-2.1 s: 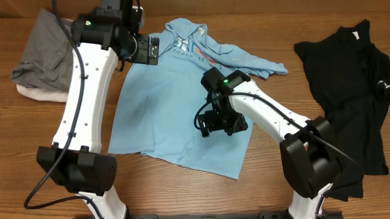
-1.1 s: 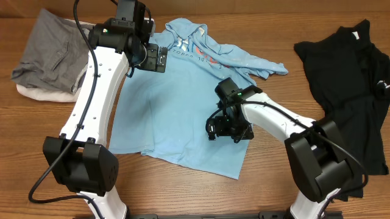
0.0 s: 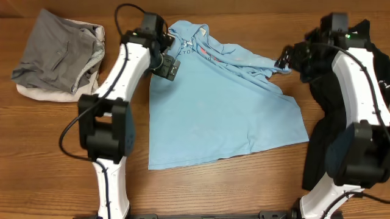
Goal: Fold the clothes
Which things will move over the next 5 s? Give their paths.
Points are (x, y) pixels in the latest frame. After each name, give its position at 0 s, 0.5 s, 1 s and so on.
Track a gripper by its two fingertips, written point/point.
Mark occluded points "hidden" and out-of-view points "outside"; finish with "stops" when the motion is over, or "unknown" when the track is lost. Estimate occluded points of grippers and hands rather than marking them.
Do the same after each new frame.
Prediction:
light blue T-shirt: (216, 100) (216, 100) (216, 100) (216, 100) (216, 100) (216, 100) (214, 99) (208, 102) stops
robot's left gripper: (150, 64)/(174, 73) (160, 60)/(168, 63) (157, 65)/(169, 70) (137, 66)/(151, 64) (132, 57)/(148, 55) (140, 59)/(144, 58) (141, 55)/(141, 55) (112, 13)/(112, 13) (110, 12)/(110, 12) (110, 17)/(110, 17) (111, 24)/(111, 24)
robot's right gripper: (274, 65)/(300, 76) (272, 63)/(298, 74) (272, 63)/(298, 74) (272, 62)/(299, 72) (273, 63)/(299, 73) (273, 64)/(299, 73) (269, 71)/(293, 80) (210, 116)/(236, 111) (179, 179)/(202, 163) (208, 139)/(208, 139) (225, 142)/(225, 142)

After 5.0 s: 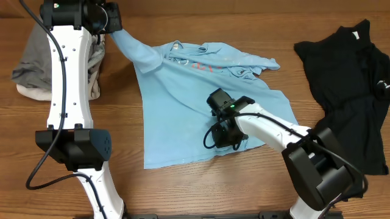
light blue T-shirt: (205, 102) (206, 97) (212, 95) (213, 95) (215, 95) stops
robot's left gripper: (111, 24)/(111, 24) (112, 40)/(113, 40) (112, 48)/(112, 48) (115, 41)/(115, 41) (115, 39)/(115, 39) (116, 43)/(116, 43) (119, 43)/(119, 43) (119, 42)/(120, 42) (122, 38)/(122, 38) stops
robot's right gripper: (225, 142)/(225, 142) (245, 130)/(245, 130) (270, 121)/(271, 121) (234, 134)/(244, 134) (206, 171)/(222, 163) (205, 171)/(223, 158) (205, 186)/(223, 167) (198, 185)/(216, 163) (193, 183)/(213, 162) (192, 182)/(211, 164) (197, 172)/(211, 160)

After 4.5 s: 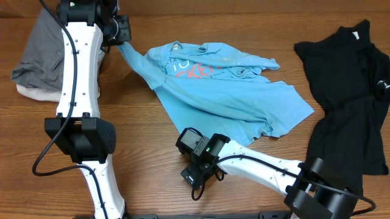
light blue T-shirt: (218, 96) (218, 94) (218, 92) (214, 87) (200, 87) (192, 106) (191, 102) (189, 99) (195, 99) (194, 103) (190, 111)
robot's left gripper: (122, 38)/(122, 38) (122, 39)/(122, 39) (122, 39)/(122, 39) (115, 47)/(115, 47) (79, 31)/(79, 31) (18, 68)/(18, 68) outside (89, 1)/(89, 1) (132, 9)/(132, 9) (130, 26)/(130, 26) (117, 59)/(118, 59)
robot's right gripper: (192, 182)/(211, 164) (197, 172)/(211, 160) (216, 162)/(217, 162) (233, 119)/(233, 119) (294, 97)/(294, 97) outside (386, 96)/(386, 96) (289, 32)/(289, 32) (288, 32)/(288, 32) (290, 50)/(290, 50) (287, 63)/(287, 63)

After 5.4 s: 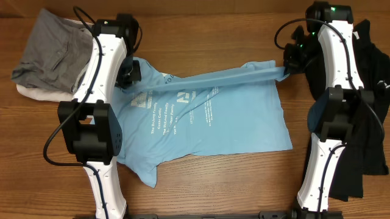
robot's left gripper: (122, 87)/(123, 87) (104, 92)/(123, 89) (96, 52)/(119, 47) (102, 58)/(133, 56) (124, 103)/(151, 103) (143, 139)/(165, 138) (158, 166)/(178, 167) (148, 183)/(168, 181) (146, 171)/(161, 162) (139, 177)/(151, 168) (149, 173)/(149, 173)
robot's right gripper: (286, 74)/(286, 74) (280, 80)/(291, 83) (294, 43)/(319, 48) (318, 58)/(359, 67) (287, 114)/(319, 125) (270, 134)/(297, 145) (270, 130)/(297, 142) (271, 127)/(297, 139) (270, 125)/(296, 137) (269, 126)/(294, 138) (273, 131)/(297, 143)

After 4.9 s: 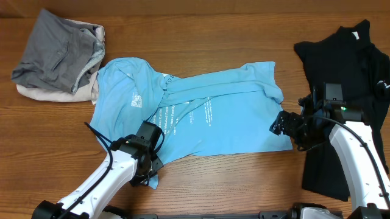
light blue T-shirt: (186, 116) (186, 116) (186, 116) (186, 115) (185, 109) (180, 102) stops
robot's left gripper: (148, 174)/(149, 174) (151, 169)/(152, 169) (151, 169)/(151, 169) (144, 163)/(144, 163) (137, 135)/(137, 135) (127, 102)/(127, 102) (133, 92)/(133, 92) (119, 95)/(144, 86) (110, 85)/(142, 77) (122, 78)/(153, 77) (122, 77)/(153, 76)
robot's right gripper: (271, 129)/(295, 141) (276, 136)/(295, 149) (276, 135)/(292, 147) (284, 155)/(284, 155) (289, 142)/(289, 142) (287, 103)/(287, 103) (280, 89)/(280, 89) (270, 81)/(290, 93) (271, 92)/(294, 102) (271, 96)/(294, 105) (259, 98)/(278, 103)

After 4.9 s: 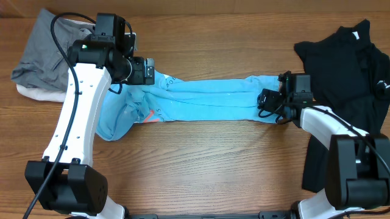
light blue T-shirt: (178, 100) (180, 100) (176, 101) (172, 101) (168, 101) stops
robot's left gripper: (122, 77)/(153, 76) (122, 77)/(153, 76) (119, 76)/(151, 75) (114, 66)/(147, 64) (114, 66)/(147, 65) (114, 66)/(147, 65) (114, 65)/(147, 65) (113, 65)/(147, 66) (113, 65)/(147, 66) (113, 78)/(146, 78) (126, 62)/(155, 65)
robot's right gripper: (259, 98)/(278, 103) (279, 103)/(280, 103) (289, 85)/(290, 85) (240, 93)/(240, 93) (213, 96)/(216, 96) (218, 95)/(237, 93) (223, 92)/(242, 91) (228, 95)/(228, 95) (189, 85)/(201, 83) (207, 83)/(234, 84) (249, 78)/(276, 87)

